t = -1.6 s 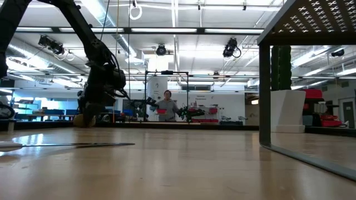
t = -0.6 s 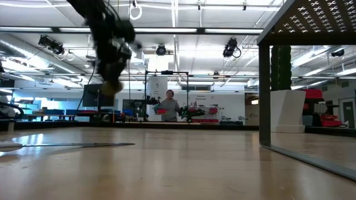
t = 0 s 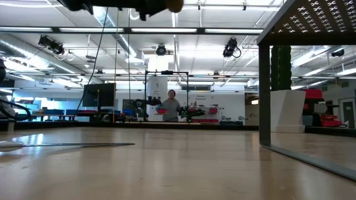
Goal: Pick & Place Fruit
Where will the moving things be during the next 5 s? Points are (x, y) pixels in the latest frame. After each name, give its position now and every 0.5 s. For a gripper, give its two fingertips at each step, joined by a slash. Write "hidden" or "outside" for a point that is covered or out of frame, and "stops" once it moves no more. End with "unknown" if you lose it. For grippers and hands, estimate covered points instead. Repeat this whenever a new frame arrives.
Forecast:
robot's left gripper: (175, 3)/outside outside outside outside outside outside outside outside outside outside outside

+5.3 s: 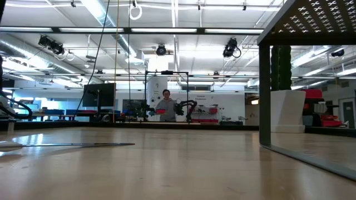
robot's left gripper: outside (179, 5)/(194, 15) (187, 63)/(198, 42) (70, 106)/(75, 96) (114, 89)/(128, 84) (194, 71)/(210, 69) (231, 76)/(245, 76) (248, 65)/(260, 56) (247, 68)/(258, 60) (201, 75)/(210, 71) (64, 91)/(64, 83)

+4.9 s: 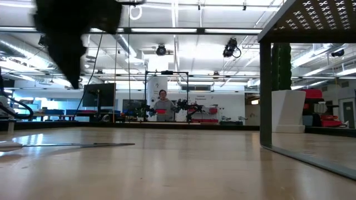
white-handled knife: (58, 146) (58, 146) (58, 146) (58, 146) (55, 144) (57, 140) (85, 69) (139, 32) (192, 14) (230, 5) (247, 2)
robot's left gripper: (82, 88)/(83, 78) (2, 105)/(1, 94) (15, 126)/(18, 118) outside outside outside (83, 73)/(83, 72) (150, 19)/(150, 19) outside outside outside

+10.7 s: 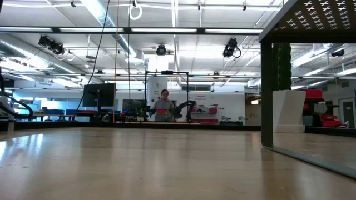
robot's right gripper: outside outside outside outside outside outside outside outside outside outside (273, 10)/(269, 13)

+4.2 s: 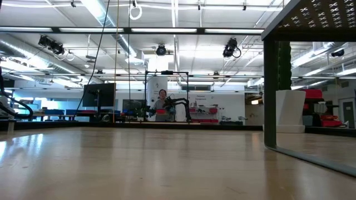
robot's right gripper: outside outside (275, 12)/(271, 16) (295, 19)/(290, 22) (312, 18)/(306, 21) outside outside outside outside outside outside

